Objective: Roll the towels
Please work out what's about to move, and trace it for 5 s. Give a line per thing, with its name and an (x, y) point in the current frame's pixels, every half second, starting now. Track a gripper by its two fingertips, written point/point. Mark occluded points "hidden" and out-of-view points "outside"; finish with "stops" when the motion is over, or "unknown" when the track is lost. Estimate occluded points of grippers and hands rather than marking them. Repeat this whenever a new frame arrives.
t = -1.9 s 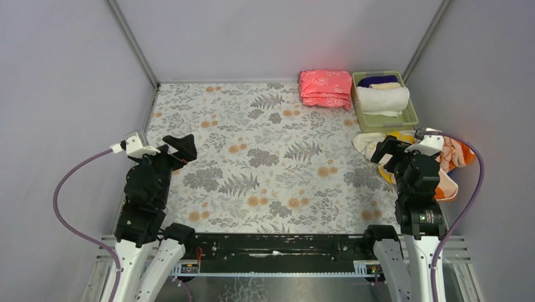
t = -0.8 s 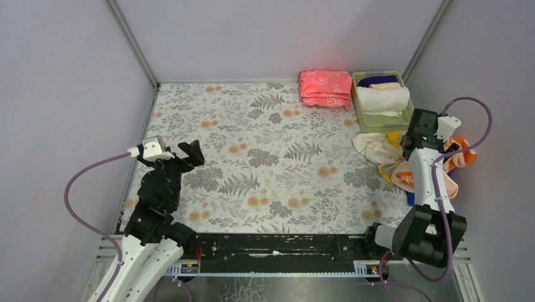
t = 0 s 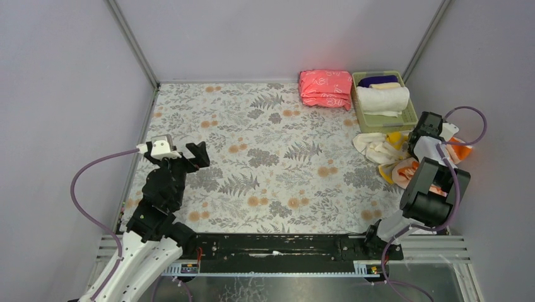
orange Doraemon towel: (431, 166) (411, 113) (323, 112) (283, 141) (278, 148) (278, 148) (278, 149) (278, 149) (276, 143) (260, 133) (258, 131)
robot's left gripper: (177, 146)/(204, 141) (179, 146)/(207, 142) (182, 146)/(209, 141) (211, 148)/(236, 148) (257, 152)/(274, 154) (264, 146)/(277, 144) (274, 145)/(281, 144) (283, 148)/(285, 147) (266, 122)/(267, 122) (243, 98)/(244, 98) (235, 91)/(236, 92)
robot's right gripper: (421, 158)/(424, 161) (422, 112)/(422, 112) (319, 90)/(324, 90) (303, 140)/(323, 139) (314, 149)/(335, 147) (312, 152)/(332, 150) (308, 151)/(328, 147) (307, 151)/(327, 147) (305, 151)/(325, 147) (287, 151)/(305, 145) (273, 169)/(290, 161)

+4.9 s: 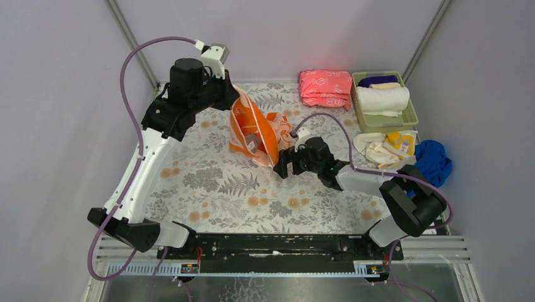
orange Doraemon towel: (258, 132) (256, 127) (257, 113) (260, 102) (266, 145) (266, 157) (266, 157) (269, 151) (272, 147) stops
robot's left gripper: (236, 93)/(237, 93) (231, 84)/(232, 84) (206, 79)/(207, 79) (193, 68)/(194, 68) (170, 144)/(188, 139) (175, 146)/(197, 137) (200, 169)/(218, 157) (203, 146)/(217, 134) (187, 141)/(205, 126) (179, 157)/(198, 141) (183, 172)/(201, 155)
robot's right gripper: (274, 168)/(291, 159) (270, 163)/(287, 158) (302, 130)/(302, 130) (329, 90)/(330, 89) (314, 163)/(326, 158) (313, 165)/(329, 163) (312, 167)/(330, 169) (323, 147)/(340, 154) (335, 148)/(354, 154) (342, 164)/(357, 169) (345, 167)/(356, 171)

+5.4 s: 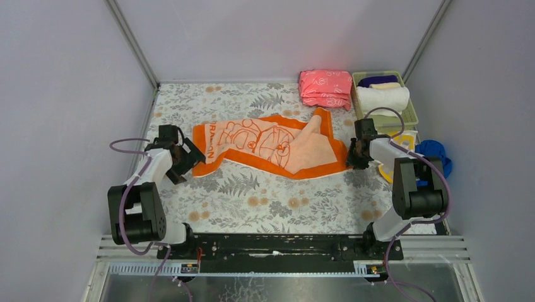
orange Doraemon towel: (272, 147) (272, 147) (271, 148) (270, 148) (270, 148) (270, 148) (270, 148) (271, 148) (270, 144) (259, 121) (260, 133)
robot's left gripper: (185, 179)/(203, 162) (185, 182)/(202, 166) (187, 181)/(198, 171) (184, 177)/(193, 170) (181, 176)/(189, 170) (177, 176)/(186, 169) (176, 174)/(184, 167) (179, 173)/(184, 169) (179, 167)/(180, 166) (139, 98)/(139, 97) (112, 111)/(113, 110)
robot's right gripper: (348, 166)/(352, 168) (349, 166)/(349, 166) (348, 167)/(348, 167) (347, 168)/(347, 168) (347, 169)/(347, 169) (351, 170)/(351, 170) (351, 171)/(351, 171) (351, 172)/(351, 172) (353, 168)/(353, 168) (374, 102)/(374, 102) (403, 111)/(403, 111)

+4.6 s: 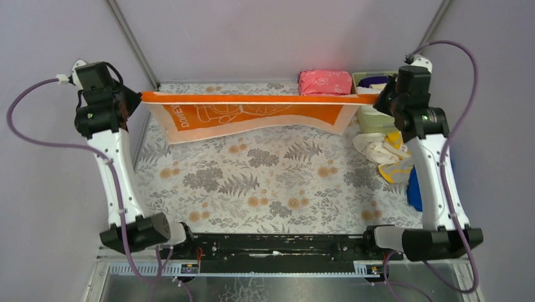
orange Doraemon towel: (255, 113) (262, 141) (269, 163) (267, 155) (267, 156) (267, 164) (267, 167) stops
robot's left gripper: (131, 99)/(132, 98) (118, 116)/(119, 115) (168, 132)/(169, 131) (173, 123)/(173, 122) (172, 127)/(173, 127) (168, 159)/(168, 159) (170, 180)/(171, 179) (172, 184)/(172, 183) (171, 187)/(172, 186) (174, 197)/(175, 196) (165, 202)/(172, 186)
robot's right gripper: (381, 99)/(381, 99) (403, 114)/(403, 114) (370, 123)/(370, 123) (354, 115)/(354, 115) (358, 120)/(358, 120) (363, 149)/(363, 149) (363, 175)/(363, 175) (363, 180)/(363, 180) (362, 180)/(362, 180) (363, 180)/(363, 180) (360, 178)/(367, 181)

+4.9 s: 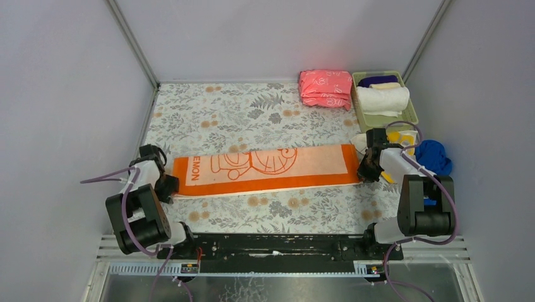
orange Doraemon towel: (266, 170) (262, 170) (259, 169) (257, 169) (257, 169) (257, 169) (257, 169) (257, 169) (275, 164) (306, 157) (304, 157)
robot's left gripper: (170, 202)/(174, 191) (160, 172)/(171, 153) (177, 170)/(190, 157) (167, 168)/(179, 156) (167, 168)/(180, 155) (169, 152)/(189, 137) (177, 153)/(200, 141) (178, 154)/(201, 142) (178, 153)/(201, 142) (179, 153)/(202, 142) (183, 155)/(207, 144)
robot's right gripper: (361, 179)/(364, 181) (354, 149)/(370, 157) (331, 147)/(346, 153) (323, 139)/(337, 144) (331, 137)/(345, 142) (339, 154)/(351, 156) (339, 161)/(348, 162) (340, 163)/(341, 163) (364, 146)/(364, 146) (395, 120)/(395, 120) (322, 135)/(322, 135)

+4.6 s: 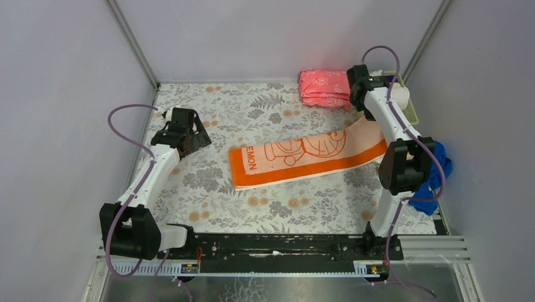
orange Doraemon towel: (313, 156) (301, 158) (290, 160) (281, 161) (280, 163) (278, 164) (275, 164) stops
robot's left gripper: (179, 153)/(203, 142) (185, 155)/(208, 144) (190, 160)/(213, 150) (195, 162)/(217, 152) (197, 163)/(218, 153) (199, 163)/(220, 154) (200, 164)/(221, 155) (203, 164)/(221, 156) (204, 164)/(222, 156) (208, 164)/(227, 157) (222, 169)/(232, 165)
robot's right gripper: (388, 120)/(388, 120) (312, 137)/(312, 137) (274, 143)/(274, 143) (260, 148)/(260, 148) (248, 158)/(248, 158) (242, 161)/(242, 161) (241, 165)/(241, 165) (239, 159)/(239, 159) (231, 165)/(237, 166) (256, 154)/(265, 154) (289, 163)/(300, 163)

